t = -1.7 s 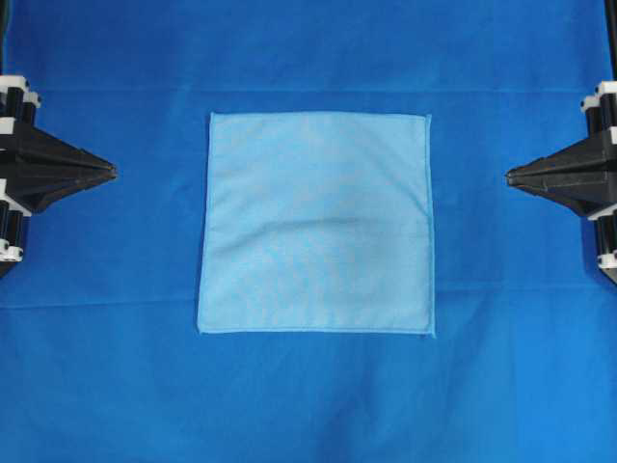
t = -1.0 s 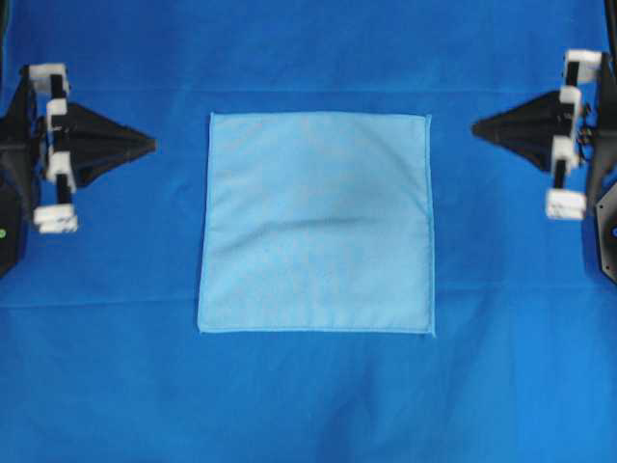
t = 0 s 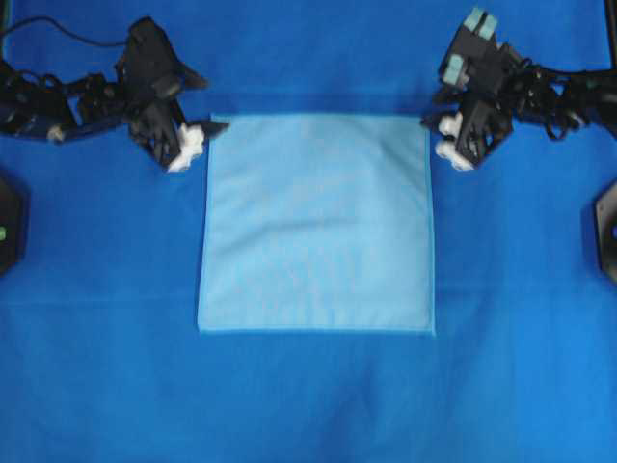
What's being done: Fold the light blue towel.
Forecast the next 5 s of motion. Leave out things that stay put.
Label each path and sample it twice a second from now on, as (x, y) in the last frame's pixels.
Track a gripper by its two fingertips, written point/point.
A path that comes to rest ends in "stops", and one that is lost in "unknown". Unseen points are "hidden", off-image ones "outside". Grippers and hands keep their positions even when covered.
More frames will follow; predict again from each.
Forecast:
light blue towel: (318, 223) (320, 211) (322, 199) (323, 192) (322, 215) (322, 235) (322, 248) stops
robot's left gripper: (210, 77)/(234, 127) (214, 91)/(232, 126) (225, 112)/(227, 119) (227, 76)/(230, 84) (216, 129)/(218, 137) (219, 239)/(218, 247) (224, 280)/(223, 289) (225, 280)/(224, 293) (232, 247)/(225, 301) (234, 172)/(237, 225) (228, 165)/(235, 213)
robot's right gripper: (417, 129)/(437, 88) (413, 129)/(427, 100) (420, 117)/(427, 103) (433, 86)/(442, 71) (435, 123)/(442, 107) (434, 226)/(438, 209) (438, 265)/(441, 248) (432, 278)/(438, 243) (433, 284)/(439, 229) (427, 224)/(440, 171) (420, 215)/(435, 167)

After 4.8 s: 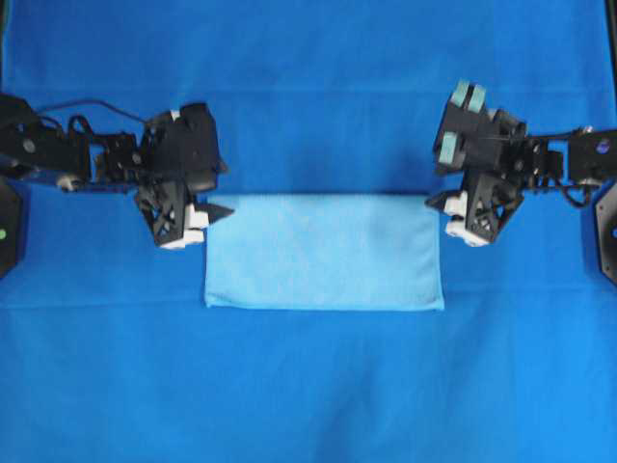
light blue towel: (323, 252) (322, 241) (322, 231) (321, 220) (339, 179) (350, 174) (345, 174) (349, 175) (421, 192) (409, 194) (378, 195)
robot's left gripper: (232, 166)/(237, 215) (226, 172)/(232, 215) (223, 192)/(224, 200) (220, 180)/(220, 189) (222, 181)/(222, 191) (244, 216)/(244, 226) (332, 280)/(330, 291) (362, 285)/(360, 296) (454, 305)/(452, 315) (452, 306)/(450, 316) (358, 296)/(357, 305)
robot's right gripper: (422, 213)/(438, 163) (418, 216)/(435, 169) (424, 199)/(430, 183) (426, 173)/(432, 156) (449, 146)/(455, 128) (433, 110)/(442, 93) (356, 45)/(365, 27) (339, 37)/(348, 19) (407, 56)/(416, 39) (409, 68)/(418, 52) (335, 72)/(343, 56)

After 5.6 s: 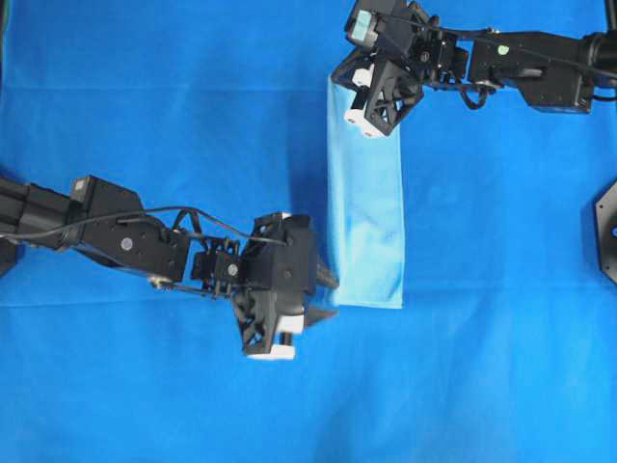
light blue towel: (365, 195) (345, 193) (345, 193) (345, 193) (345, 193) (345, 193) (346, 192) (348, 189) (350, 186) (347, 170) (348, 180)
robot's left gripper: (339, 290)/(336, 322) (328, 275)/(323, 330) (284, 232)/(278, 292) (221, 137)/(222, 199) (234, 123)/(239, 183) (286, 75)/(303, 123) (299, 67)/(318, 109) (299, 76)/(308, 95) (302, 81)/(305, 88) (300, 53)/(303, 60) (308, 71)/(310, 79)
robot's right gripper: (332, 78)/(340, 62) (330, 94)/(355, 46) (385, 100)/(410, 45) (446, 155)/(461, 95) (432, 144)/(450, 88) (401, 100)/(428, 53) (382, 105)/(408, 63) (388, 96)/(405, 69) (395, 90)/(404, 76) (396, 66)/(406, 52) (400, 72)/(411, 57)

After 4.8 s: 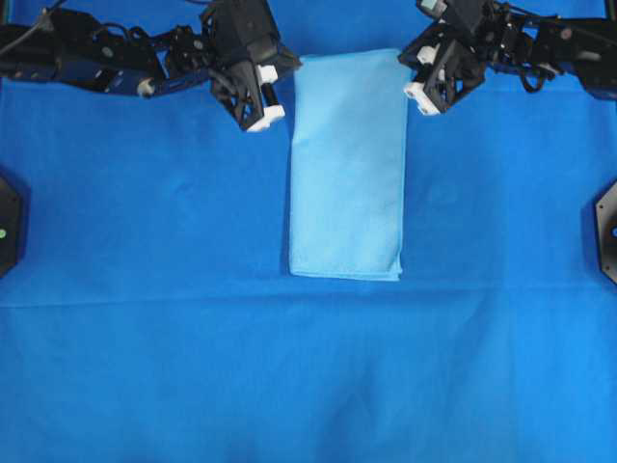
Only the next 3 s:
light blue towel: (348, 166) (347, 201) (347, 218) stops
robot's left gripper: (304, 57)/(307, 64) (296, 134)/(297, 142) (297, 229)/(296, 237) (298, 247)/(298, 254) (304, 231)/(301, 269) (292, 218)/(288, 263) (222, 187)/(217, 239)
robot's right gripper: (398, 62)/(409, 47) (403, 131)/(412, 114) (408, 207)/(415, 189) (399, 230)/(405, 213) (389, 255)/(404, 205) (395, 274)/(406, 218) (445, 240)/(452, 177)

